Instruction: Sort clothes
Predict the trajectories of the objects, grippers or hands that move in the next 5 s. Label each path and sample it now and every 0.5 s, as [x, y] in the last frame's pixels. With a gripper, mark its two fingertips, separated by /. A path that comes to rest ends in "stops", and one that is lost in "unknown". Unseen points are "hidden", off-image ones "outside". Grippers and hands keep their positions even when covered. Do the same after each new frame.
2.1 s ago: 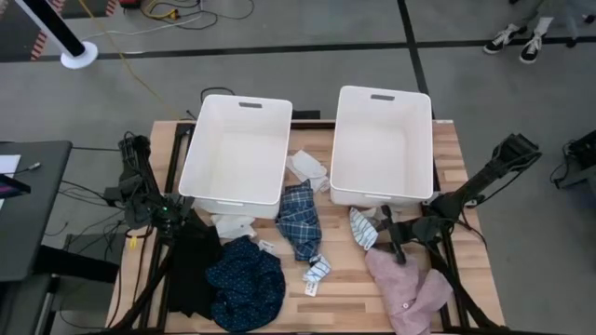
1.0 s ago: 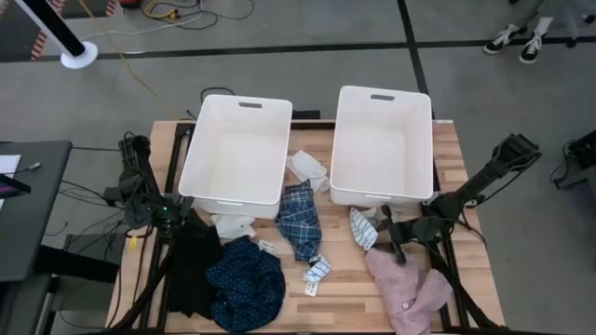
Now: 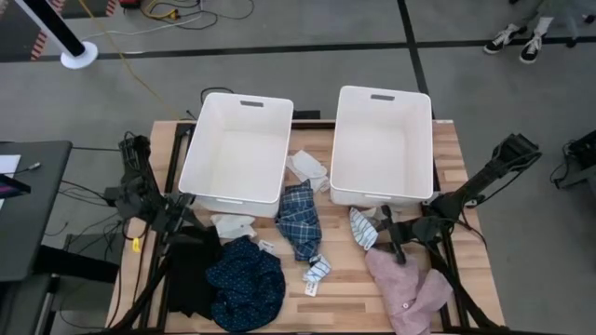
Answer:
robot's left gripper: [208, 232]/[203, 243] [209, 230]/[206, 240] [203, 233]/[198, 245] [202, 232]/[195, 243] [190, 210]/[181, 228] [180, 209]/[173, 245] [215, 252]/[207, 284] [230, 271]/[221, 297] [232, 257]/[230, 281] [242, 233]/[248, 253] [248, 227]/[254, 242]

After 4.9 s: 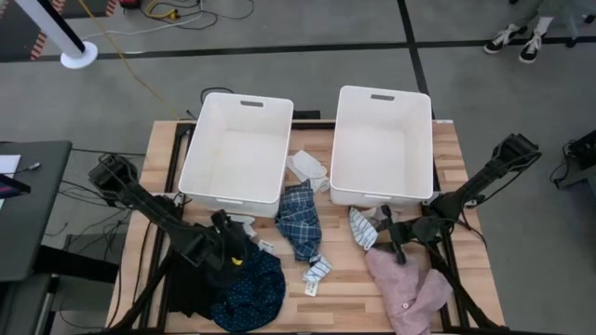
white sock with tag: [234, 227] [234, 227] [244, 229] [261, 238] [267, 230] [254, 187] [245, 155] [249, 173] [248, 185] stops
robot's left gripper: [245, 225]/[252, 241] [251, 226]/[254, 235] [256, 236]/[256, 236] [265, 244]/[265, 244] [259, 219]/[259, 219] [242, 156]/[242, 156] [246, 127]/[246, 127] [250, 152]/[250, 152] [253, 176]/[253, 176] [257, 185]/[258, 189] [257, 172]/[259, 185]

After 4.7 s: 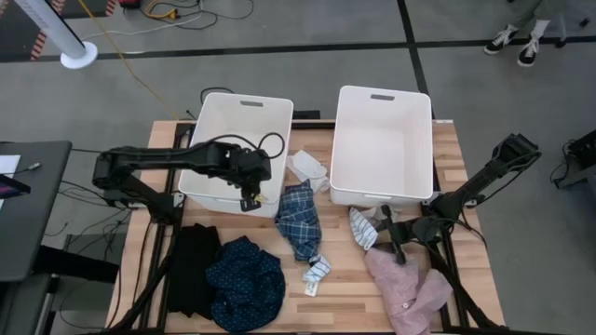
striped sock: [363, 229] [363, 229] [363, 231] [363, 233] [363, 234] [353, 247] [343, 260] [338, 266] stops
robot's left gripper: [258, 181]/[259, 190] [252, 163]/[255, 178] [225, 178]/[224, 195] [222, 231]/[216, 249] [224, 266]/[221, 284] [227, 271]/[224, 288] [232, 270]/[228, 288] [239, 272]/[234, 288] [243, 272]/[232, 298] [250, 274]/[242, 291] [253, 273]/[251, 276]
robot's right gripper: [368, 246]/[365, 235] [368, 246]/[365, 235] [368, 246]/[365, 235] [368, 246]/[365, 235] [365, 246]/[361, 235] [365, 247]/[362, 237] [366, 249]/[363, 233] [372, 258]/[363, 238] [362, 268]/[353, 245] [350, 279]/[341, 255] [329, 298]/[321, 272]

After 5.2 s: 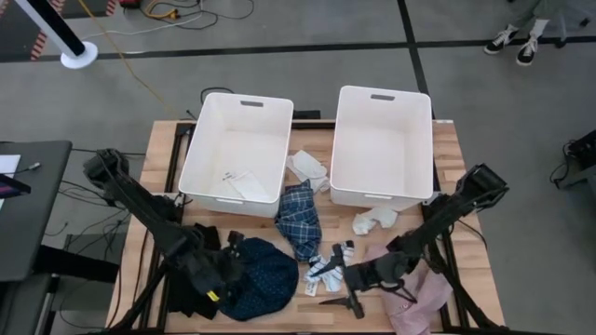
navy dotted shirt: [259, 279] [266, 267] [266, 266] [265, 265] [260, 257] [254, 247] [287, 190] [330, 132] [359, 106] [377, 121] [367, 160]
robot's left gripper: [255, 265]/[253, 269] [262, 260]/[261, 264] [264, 270]/[262, 274] [270, 267]/[268, 272] [273, 255]/[266, 277] [252, 226]/[249, 252] [239, 217]/[237, 242] [243, 232]/[238, 255] [243, 256]/[235, 277] [239, 262]/[231, 283] [239, 262]/[231, 283]
robot's right gripper: [316, 304]/[308, 276] [273, 284]/[271, 258] [264, 270]/[265, 245] [258, 265]/[259, 241] [259, 253]/[260, 251] [262, 247]/[262, 244] [287, 204]/[288, 201] [341, 129]/[343, 127] [365, 100]/[367, 99] [381, 113]/[383, 111] [365, 158]/[366, 156]

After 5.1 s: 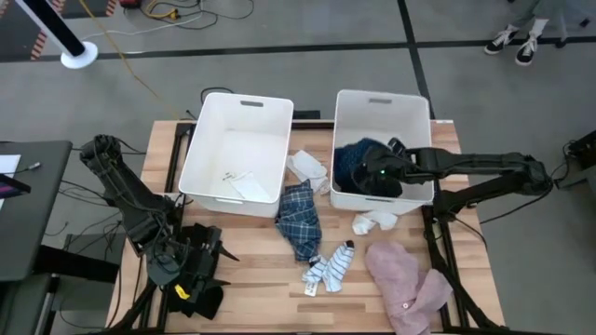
navy dotted shirt: [365, 168] [363, 175] [360, 180] stops
black garment: [195, 271] [195, 271] [195, 271] [195, 271] [195, 271] [195, 271] [195, 271] [195, 271] [197, 270] [209, 268] [221, 266]
robot's left gripper: [239, 262]/[231, 283] [239, 262]/[231, 283] [240, 261]/[232, 283] [240, 261]/[232, 283] [240, 261]/[232, 283] [240, 261]/[232, 283] [241, 257]/[234, 279] [239, 259]/[231, 280] [207, 260]/[202, 279] [185, 267]/[177, 286] [201, 262]/[193, 279]
robot's right gripper: [364, 165]/[365, 164] [360, 177]/[361, 175] [352, 183]/[353, 181] [346, 189]/[348, 185] [344, 181]/[349, 167] [354, 173]/[355, 157] [357, 207]/[351, 187] [349, 261]/[339, 242] [334, 286]/[325, 266] stops

